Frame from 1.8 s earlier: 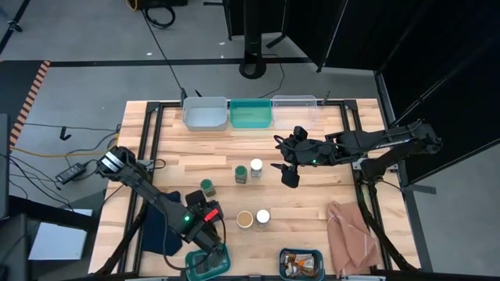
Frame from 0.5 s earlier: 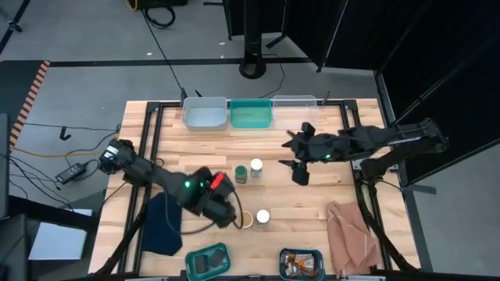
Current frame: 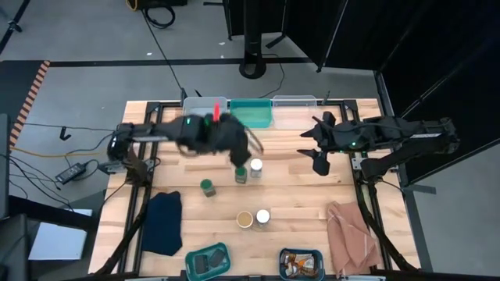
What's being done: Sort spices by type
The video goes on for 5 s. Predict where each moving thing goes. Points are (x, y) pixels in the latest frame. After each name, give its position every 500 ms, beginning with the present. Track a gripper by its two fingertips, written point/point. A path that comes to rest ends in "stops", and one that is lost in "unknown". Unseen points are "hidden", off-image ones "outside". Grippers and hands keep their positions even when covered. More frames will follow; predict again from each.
spice jar with tan lid: hidden (209, 97) (202, 104) (194, 111) stops
robot's left gripper: (230, 132)/(242, 143) (208, 89)/(221, 96) (196, 86)/(208, 92) (188, 98)/(200, 104) (187, 100)/(199, 106) (188, 97)/(201, 105) (194, 69)/(206, 78) (187, 53)/(198, 66) (182, 61)/(193, 74) stops
robot's right gripper: (297, 152)/(301, 137) (299, 149)/(303, 135) (293, 140)/(299, 128) (289, 138)/(296, 127) (288, 139)/(295, 127) (285, 141)/(292, 128) (273, 140)/(280, 124) (252, 160)/(256, 143) (250, 170)/(253, 154) (252, 176)/(255, 162) (254, 173)/(256, 163)

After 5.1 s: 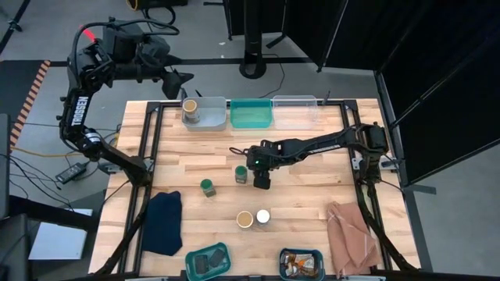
robot's right gripper: (254, 172)/(256, 163) (272, 123)/(278, 115) (298, 101)/(307, 97) (295, 106)/(303, 102) (296, 107)/(304, 104) (297, 105)/(307, 102) (296, 105)/(306, 101) (292, 94)/(303, 88) (267, 112)/(269, 99) (242, 150)/(241, 135) (234, 175)/(233, 157)

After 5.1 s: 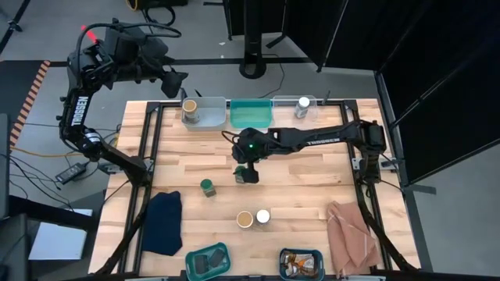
spice jar with green lid: (241, 174) (241, 174) (241, 173) (240, 156) (240, 136) (239, 116) (255, 110) (264, 109) stops
robot's right gripper: (234, 174)/(232, 156) (238, 180)/(238, 162) (239, 179)/(240, 163) (239, 172)/(241, 163) (230, 150)/(233, 141) (237, 116)/(242, 109) (251, 102)/(259, 97) (259, 104)/(267, 102) stops

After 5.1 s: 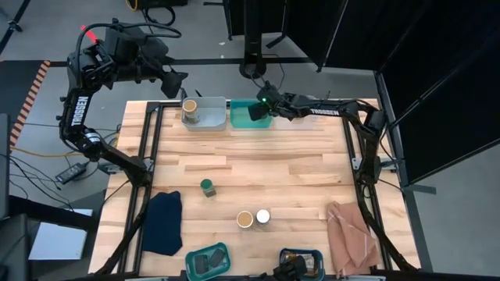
robot's left gripper: (175, 60)/(187, 73) (175, 60)/(187, 74) (174, 60)/(187, 74) (174, 60)/(187, 74) (174, 63)/(186, 76) (195, 99)/(198, 114) (223, 152)/(219, 171) (238, 183)/(236, 203) (245, 203)/(245, 222) (249, 211)/(248, 230) (249, 210)/(248, 229)
robot's right gripper: (259, 108)/(268, 105) (254, 112)/(263, 109) (254, 114)/(263, 109) (252, 108)/(263, 100) (262, 139)/(264, 125) (273, 179)/(272, 163) (290, 189)/(289, 173) (304, 199)/(301, 182) (305, 201)/(301, 185) (302, 203)/(300, 186) (303, 206)/(300, 190)

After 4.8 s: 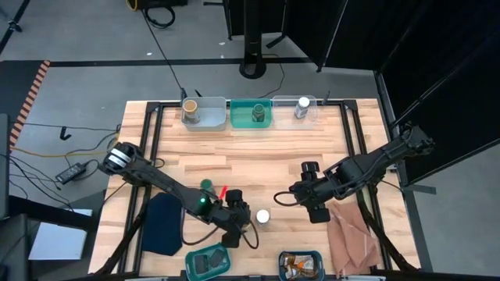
spice jar with tan lid: (245, 220) (245, 220) (245, 220) (240, 211) (230, 179) (223, 149) hidden (214, 115) stops
robot's left gripper: (248, 211)/(247, 230) (248, 211)/(248, 229) (248, 212)/(247, 227) (245, 201)/(247, 217) (231, 166)/(238, 180) (221, 138)/(233, 147) (209, 112)/(222, 115) (205, 104)/(219, 104) (205, 108)/(218, 106) (205, 111)/(217, 109) (206, 112)/(219, 110)
robot's right gripper: (303, 205)/(300, 189) (302, 204)/(299, 188) (301, 204)/(299, 188) (301, 202)/(299, 187) (299, 200)/(298, 184) (297, 196)/(297, 181) (295, 191)/(295, 175) stops

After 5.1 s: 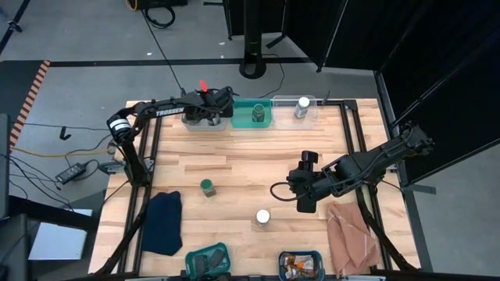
robot's left gripper: (206, 112)/(219, 111) (208, 108)/(223, 109) (213, 92)/(226, 100) (215, 109)/(223, 125) (215, 156)/(218, 176) (210, 175)/(215, 192) (205, 175)/(209, 191) (205, 177)/(209, 193) (209, 174)/(213, 190) (209, 173)/(213, 189) (208, 177)/(213, 192)

